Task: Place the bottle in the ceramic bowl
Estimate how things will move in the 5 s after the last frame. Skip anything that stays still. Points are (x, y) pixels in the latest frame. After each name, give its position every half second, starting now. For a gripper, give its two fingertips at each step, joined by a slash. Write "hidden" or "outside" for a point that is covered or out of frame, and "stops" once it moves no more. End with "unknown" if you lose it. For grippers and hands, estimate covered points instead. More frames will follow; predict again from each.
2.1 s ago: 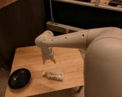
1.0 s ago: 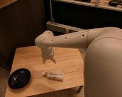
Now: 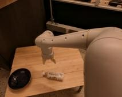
robot's right gripper: (43, 63)/(55, 62) (43, 63)/(55, 62) (43, 64)/(54, 59) (44, 65)/(53, 58) (44, 70)/(52, 61) (44, 73)/(51, 63) stops

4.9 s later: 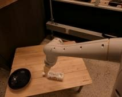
robot's right gripper: (44, 73)/(51, 63) (44, 73)/(51, 63) (45, 73)/(52, 62) (47, 69)/(53, 55) (51, 59)/(56, 46) (55, 57)/(58, 46) (53, 62)/(55, 51) (53, 61)/(55, 50) (53, 63)/(55, 52) (49, 79)/(50, 67) (48, 92)/(48, 79)

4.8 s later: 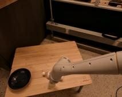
plastic bottle with white label: (54, 76) (54, 76) (54, 76) (55, 74) (55, 73) (55, 73) (55, 74) (55, 75) (53, 77) (47, 78) (42, 76)
robot's right gripper: (48, 88)/(49, 75) (47, 91)/(47, 78) (46, 87)/(47, 75) (47, 83)/(47, 71) (50, 74)/(50, 64) (52, 77)/(52, 66) (54, 79)/(55, 68) (55, 80)/(56, 70) (53, 80)/(54, 74) (48, 77)/(48, 77) (44, 76)/(44, 75)

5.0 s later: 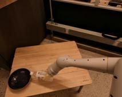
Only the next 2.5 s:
plastic bottle with white label: (42, 76) (35, 73) (25, 73) (21, 75) (17, 77) (15, 77)
robot's right gripper: (44, 76)/(44, 75) (37, 73)/(37, 72) (28, 73)/(28, 72) (21, 77)/(21, 76) (19, 77)/(19, 76) (16, 78)/(16, 77)

